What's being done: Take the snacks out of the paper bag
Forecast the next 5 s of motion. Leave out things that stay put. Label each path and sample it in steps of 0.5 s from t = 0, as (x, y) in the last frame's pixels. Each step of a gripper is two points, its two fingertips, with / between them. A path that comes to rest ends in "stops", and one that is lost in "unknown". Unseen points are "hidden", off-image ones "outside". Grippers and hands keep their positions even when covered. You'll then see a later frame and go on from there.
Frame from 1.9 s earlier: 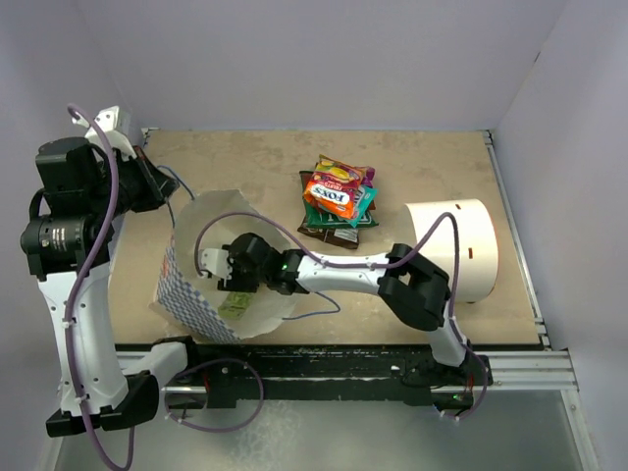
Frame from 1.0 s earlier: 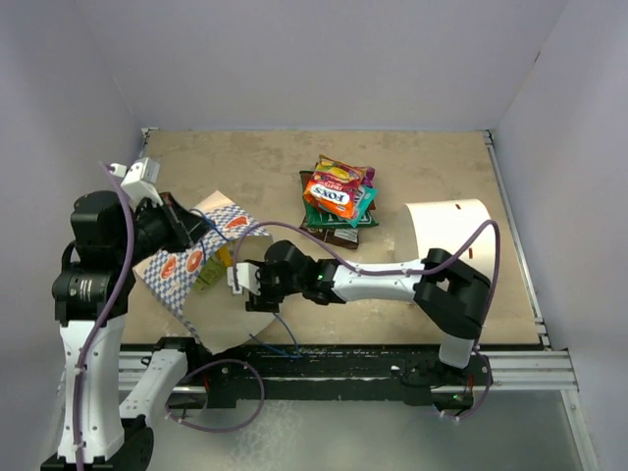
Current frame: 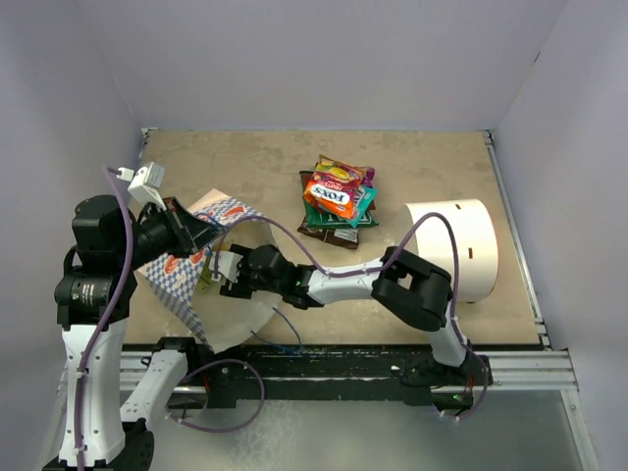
blue checkered paper bag: (211, 270) (212, 263) (218, 258) (230, 259) (235, 258) (234, 258) (233, 256) (213, 258) (194, 265) (195, 272) (201, 276)
yellow snack packet: (222, 254) hidden hidden (225, 277) (228, 282) (233, 271) (254, 237) (301, 165) (337, 141) (338, 156) (330, 173)
small light green snack packet: (209, 275) hidden hidden (228, 282) (226, 281) (225, 280) (224, 280) (208, 285) hidden hidden hidden
robot's left gripper: (223, 227)/(223, 227) (226, 229)/(226, 229) (225, 235)/(225, 235) (214, 226)/(214, 226) (205, 220)/(205, 220) (206, 206)/(206, 206) (189, 208)/(189, 208) (147, 199)/(147, 199) (151, 192)/(151, 192) (211, 212)/(211, 212) (222, 216)/(222, 216)
robot's right gripper: (228, 282)/(234, 257) (218, 272)/(233, 248) (218, 256)/(224, 247) (230, 259)/(230, 259) (240, 282)/(240, 282) (244, 272)/(244, 272) (278, 245)/(278, 244) (314, 177)/(314, 177) (355, 150)/(355, 150) (347, 171)/(347, 171) (341, 181)/(341, 180)

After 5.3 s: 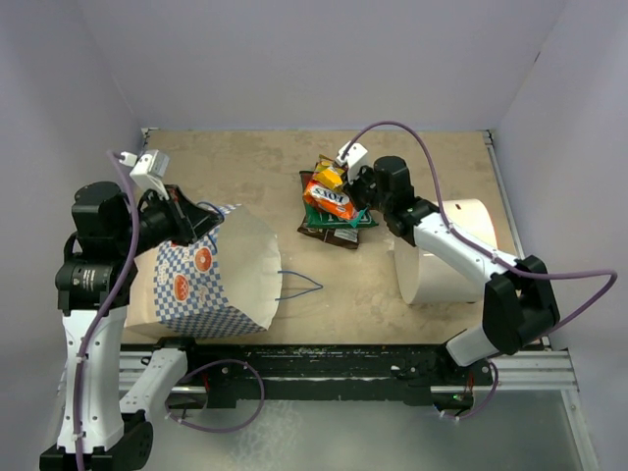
blue checkered paper bag: (201, 276) (202, 275) (202, 276) (202, 275) (202, 276) (202, 276) (200, 272) (219, 250) (226, 251) (225, 264) (224, 267)
robot's left gripper: (222, 215)/(222, 215) (224, 213)/(224, 213) (224, 213)/(224, 213) (224, 212)/(224, 212) (221, 213)/(221, 213) (220, 218)/(220, 218) (213, 219)/(213, 219) (189, 181)/(189, 181) (200, 213)/(200, 213) (216, 236)/(216, 236) (220, 233)/(220, 233)
robot's right gripper: (343, 187)/(343, 187) (343, 191)/(345, 189) (340, 198)/(350, 189) (341, 200)/(362, 178) (308, 217)/(324, 186) (259, 239)/(274, 209) (237, 204)/(238, 201) (256, 187)/(256, 187) (274, 218)/(275, 217) (288, 245)/(295, 216) (274, 285)/(276, 249)

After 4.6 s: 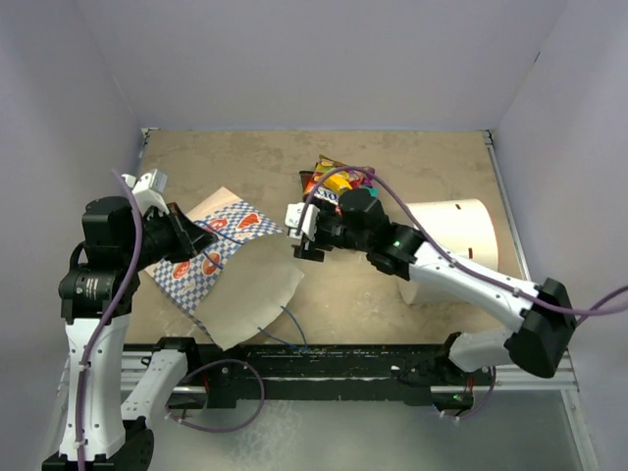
blue checkered paper bag: (225, 267) (223, 267) (222, 266) (219, 260) (217, 264) (220, 264) (222, 270) (221, 268) (226, 266) (246, 264) (268, 264)
small light green snack packet: hidden hidden hidden hidden hidden hidden hidden (237, 273) (295, 232) (344, 163) (345, 145)
robot's left gripper: (216, 235)/(216, 235) (222, 233)/(222, 233) (228, 232)/(228, 232) (232, 223)/(232, 223) (238, 221)/(238, 221) (230, 240)/(230, 240) (218, 241)/(218, 241) (217, 232)/(217, 232) (215, 216)/(215, 216) (221, 173)/(221, 173) (191, 229)/(191, 229)
robot's right gripper: (292, 244)/(297, 213) (257, 307)/(256, 273) (213, 301)/(221, 270) (199, 303)/(212, 270) (180, 297)/(194, 265) (203, 283)/(210, 271) (217, 277)/(217, 277) (234, 289)/(234, 289) (297, 245)/(297, 245) (351, 175)/(351, 175) (351, 149)/(351, 149)

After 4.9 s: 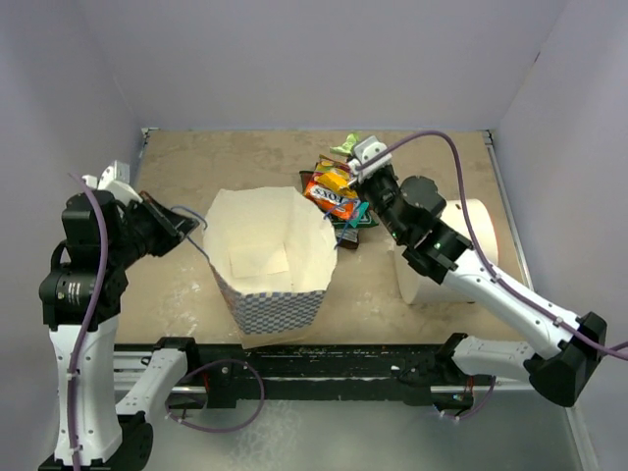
blue checkered paper bag: (271, 264) (250, 264) (234, 254) stops
robot's left gripper: (197, 220)/(197, 220) (173, 235)/(173, 235) (161, 197)/(161, 197) (160, 212)/(167, 208) (151, 209)/(169, 200) (145, 210)/(176, 196) (142, 210)/(178, 193) (143, 210)/(180, 193) (145, 210)/(182, 193) (145, 211)/(183, 194) (150, 210)/(179, 197)
robot's right gripper: (351, 154)/(351, 154) (350, 146)/(350, 146) (346, 158)/(346, 158) (339, 165)/(339, 165) (336, 173)/(336, 173) (331, 177)/(331, 176) (328, 182)/(335, 175) (324, 186)/(339, 173) (323, 184)/(342, 166) (322, 183)/(343, 163) (324, 177)/(348, 156)

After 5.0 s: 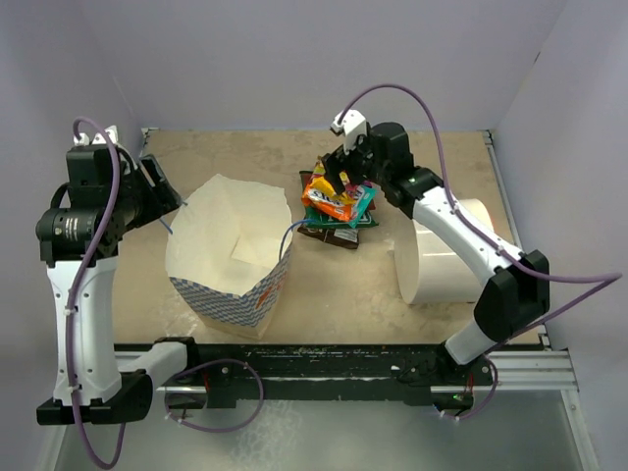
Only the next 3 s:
blue checkered paper bag: (231, 254) (231, 254) (229, 250) (213, 220) (206, 211) stops
robot's left gripper: (150, 210)/(178, 197) (153, 225)/(173, 211) (165, 194)/(171, 190) (165, 138)/(165, 138) (142, 134)/(170, 117) (130, 124)/(173, 117) (192, 181)/(224, 208)
robot's right gripper: (325, 175)/(349, 154) (328, 165)/(354, 142) (345, 173)/(374, 151) (355, 160)/(392, 149) (376, 155)/(416, 154) (405, 163)/(449, 166) (468, 199)/(511, 205)

